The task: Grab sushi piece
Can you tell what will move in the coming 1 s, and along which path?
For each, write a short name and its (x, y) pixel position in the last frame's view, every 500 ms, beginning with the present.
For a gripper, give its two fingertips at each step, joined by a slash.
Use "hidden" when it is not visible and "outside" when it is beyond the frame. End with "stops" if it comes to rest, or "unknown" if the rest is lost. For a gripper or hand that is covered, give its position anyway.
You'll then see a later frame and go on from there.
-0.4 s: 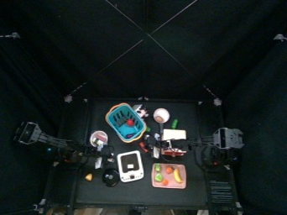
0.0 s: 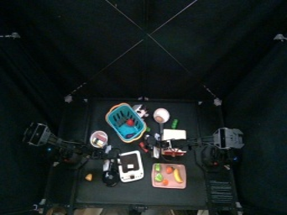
left gripper: (118, 167)/(120, 152) (124, 170)/(127, 154) (125, 171)/(128, 155)

